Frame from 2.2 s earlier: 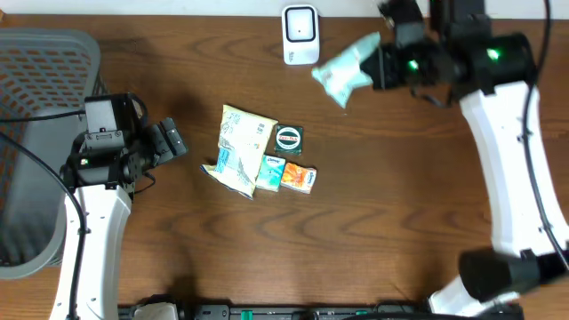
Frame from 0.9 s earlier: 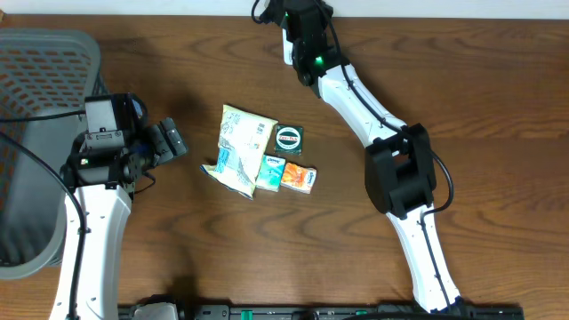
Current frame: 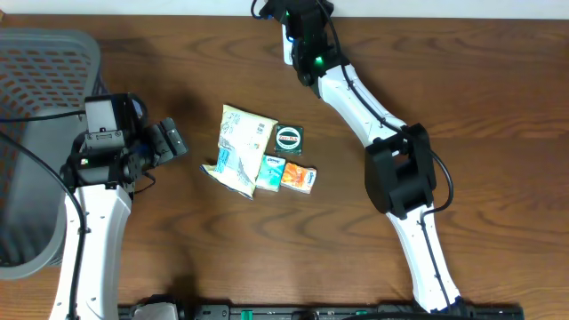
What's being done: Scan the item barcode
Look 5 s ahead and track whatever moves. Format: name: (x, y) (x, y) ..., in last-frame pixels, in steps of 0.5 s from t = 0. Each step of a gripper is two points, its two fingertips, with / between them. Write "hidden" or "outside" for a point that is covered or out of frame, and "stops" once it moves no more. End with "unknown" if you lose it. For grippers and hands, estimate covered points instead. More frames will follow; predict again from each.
mint green wipes packet: hidden hidden (332, 40) (372, 89) (399, 124) (426, 130) stops
robot's right gripper: outside outside (354, 56)/(354, 56) (395, 91)/(395, 91) (414, 118)/(414, 118) (438, 120)/(448, 128) (406, 98)/(436, 106) (301, 128)/(325, 115) (295, 159)/(306, 150) (303, 170)/(304, 169) (299, 173)/(309, 166)

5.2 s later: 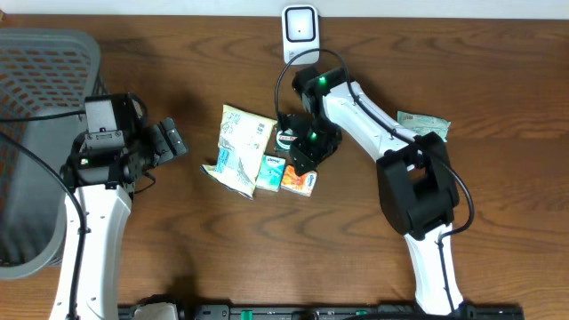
orange tissue pack: (299, 180) (302, 178) (303, 177) (303, 177) (303, 177) (303, 177) (305, 175) (319, 152) (314, 157) (305, 168) (304, 167)
robot's right gripper: (298, 174)/(310, 165) (305, 179)/(305, 179) (328, 157)/(328, 157) (306, 159)/(319, 151) (294, 184)/(306, 167) (304, 187)/(312, 175) (307, 181)/(310, 176) (318, 153)/(325, 150) (317, 163)/(330, 160) (298, 155)/(310, 149) (288, 168)/(304, 160)

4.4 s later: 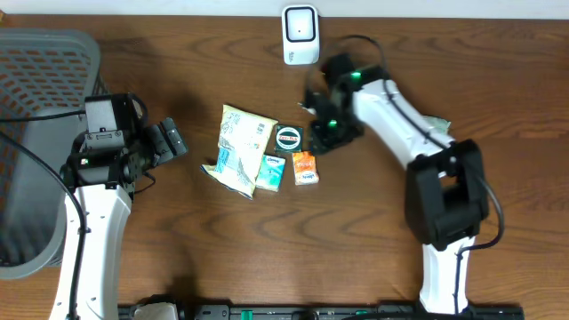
orange tissue pack: (305, 168) (305, 168) (302, 162) (300, 157) (297, 151) (313, 159) (329, 160) (333, 159) (333, 159) (332, 160) (327, 158)
robot's right gripper: (308, 152)/(320, 147) (286, 167)/(302, 158) (298, 175)/(309, 169) (310, 172)/(310, 172) (297, 151)/(297, 151) (314, 164)/(314, 164) (338, 158)/(345, 159) (357, 146)/(367, 147) (335, 156)/(350, 155) (334, 168)/(347, 167) (335, 166)/(335, 166)

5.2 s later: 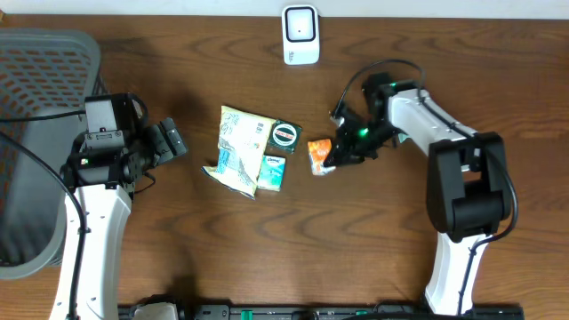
orange tissue pack: (321, 156) (332, 118) (346, 91) (367, 86) (336, 86) (318, 19) hidden (317, 18) hidden (304, 16) (357, 57)
robot's right gripper: (326, 162)/(326, 162) (338, 114)/(338, 114) (351, 101)/(351, 101) (369, 97)/(369, 97) (339, 97)/(339, 97) (331, 27)/(331, 27) (322, 14)/(322, 14) (321, 23)/(321, 23) (319, 26)/(319, 26) (315, 37)/(315, 37) (394, 72)/(394, 72)

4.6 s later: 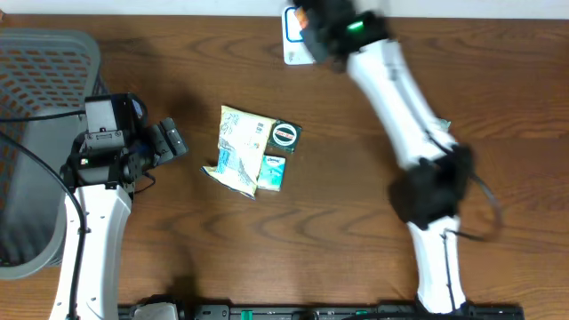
orange tissue pack: (304, 16) (365, 63) (425, 111) (437, 120) hidden (442, 108) stops
dark green box with round white label: (284, 135) (284, 135) (284, 135) (284, 135) (284, 135) (284, 135) (287, 136) (303, 136) (334, 132) (340, 132) (340, 132)
robot's right gripper: (323, 29)/(323, 29) (400, 80)/(400, 80) (433, 122)/(439, 125) (421, 108)/(439, 115) (319, 86)/(339, 87) (248, 122)/(262, 119) (262, 131)/(262, 131) (282, 144)/(284, 144) (318, 132)/(324, 132) (328, 123)/(350, 120) (329, 138)/(360, 135)

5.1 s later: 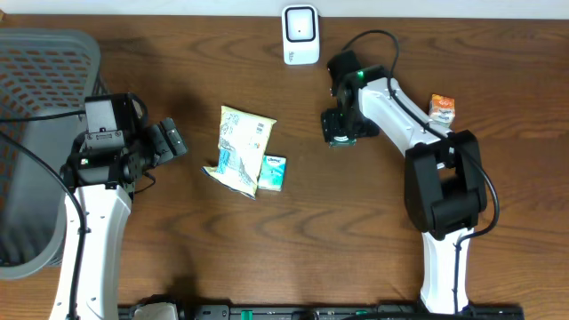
dark green box with round white label: (340, 132) (341, 140) (341, 148) (331, 138) (327, 132) (326, 129) (326, 129) (326, 129) hidden (331, 132) (332, 132)
robot's right gripper: (329, 137)/(359, 134) (332, 141)/(350, 138) (331, 152)/(350, 149) (329, 148)/(337, 129) (330, 144)/(327, 106) (313, 118)/(348, 97) (310, 133)/(347, 134) (313, 135)/(344, 134) (319, 135)/(339, 131) (327, 153)/(353, 136) (318, 129)/(348, 117)

